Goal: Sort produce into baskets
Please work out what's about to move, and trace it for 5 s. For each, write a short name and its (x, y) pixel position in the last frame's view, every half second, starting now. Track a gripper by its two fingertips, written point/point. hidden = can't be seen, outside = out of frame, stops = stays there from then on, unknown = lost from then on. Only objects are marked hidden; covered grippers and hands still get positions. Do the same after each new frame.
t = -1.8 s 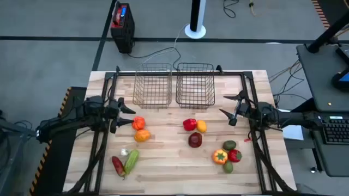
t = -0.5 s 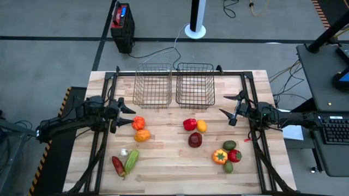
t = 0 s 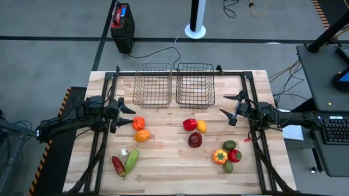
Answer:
robot's left gripper: (136, 114)/(135, 121) (136, 114)/(135, 121) (136, 114)/(135, 121) (135, 106)/(132, 113) (145, 108)/(141, 116) (160, 111)/(158, 119) (144, 139)/(145, 146) (142, 147)/(142, 155) (141, 137)/(142, 145) stops

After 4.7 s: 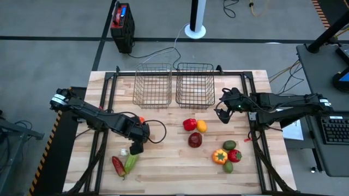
robot's left gripper: (141, 134)/(142, 143) (141, 133)/(142, 144) (142, 130)/(143, 142) (141, 130)/(143, 142) (142, 131)/(144, 142) (143, 134)/(145, 144) (145, 135)/(146, 145) (145, 136)/(147, 144) (155, 137)/(155, 146) (175, 122)/(174, 132) (189, 113)/(189, 124)

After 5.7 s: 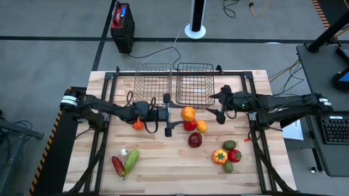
orange mango-like fruit: (188, 114) (188, 111) (189, 108) (188, 101) (188, 91) (192, 84) (191, 87) (189, 91) stops
robot's left gripper: (187, 108)/(188, 120) (188, 108)/(187, 119) (188, 104)/(188, 115) (189, 98)/(190, 109) (185, 87)/(189, 96) (191, 80)/(194, 89) (190, 86)/(193, 94) (187, 87)/(189, 95) stops
robot's right gripper: (204, 109)/(207, 97) (196, 121)/(197, 108) (197, 117)/(199, 105) (200, 116)/(203, 104) (200, 116)/(203, 105) (203, 115)/(206, 103) stops

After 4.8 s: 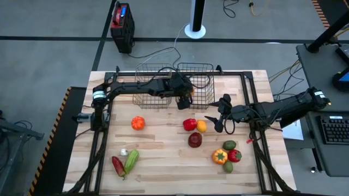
orange mango-like fruit: (189, 91) (190, 91) (190, 93) (193, 99) stops
robot's left gripper: (187, 86)/(189, 96) (187, 86)/(190, 96) (188, 88)/(190, 98) (188, 88)/(190, 98) (185, 92)/(187, 103) (173, 107)/(175, 120) (164, 120)/(166, 132) (168, 126)/(169, 138) (176, 131)/(176, 143) (185, 138)/(184, 146) (188, 143)/(188, 144)
robot's right gripper: (205, 116)/(208, 105) (205, 116)/(208, 105) (205, 116)/(208, 105) (205, 116)/(208, 105) (204, 115)/(207, 104) (202, 125)/(204, 113) (206, 139)/(209, 128) (211, 145)/(217, 136) (208, 144)/(215, 137) (203, 141)/(211, 136) (201, 141)/(209, 136)

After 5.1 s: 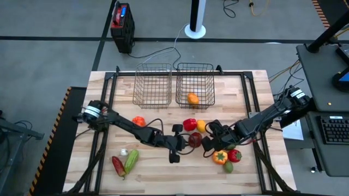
robot's left gripper: (190, 144)/(190, 144) (191, 138)/(191, 138) (191, 140)/(191, 140) (190, 141)/(190, 141) (189, 140)/(189, 140) (190, 134)/(190, 134) (190, 133)/(190, 133) (191, 135)/(191, 135) (192, 136)/(192, 136) (190, 136)/(190, 136) (190, 140)/(190, 140)

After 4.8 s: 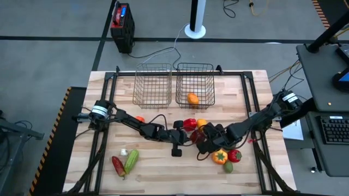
robot's left gripper: (190, 140)/(190, 140) (190, 136)/(190, 136) (192, 135)/(192, 135) (193, 139)/(193, 139) (193, 143)/(193, 143) (193, 145)/(193, 145) (186, 143)/(186, 143) (178, 140)/(178, 140) (180, 143)/(180, 143) (184, 146)/(184, 146) (188, 148)/(188, 148)
robot's right gripper: (197, 142)/(205, 135) (197, 141)/(205, 133) (205, 143)/(209, 140) (209, 140)/(209, 140) (208, 135)/(208, 135) (209, 133)/(209, 133) (209, 136)/(209, 136) (203, 141)/(206, 139) (198, 143)/(209, 137) (196, 143)/(207, 137) (194, 142)/(206, 136)

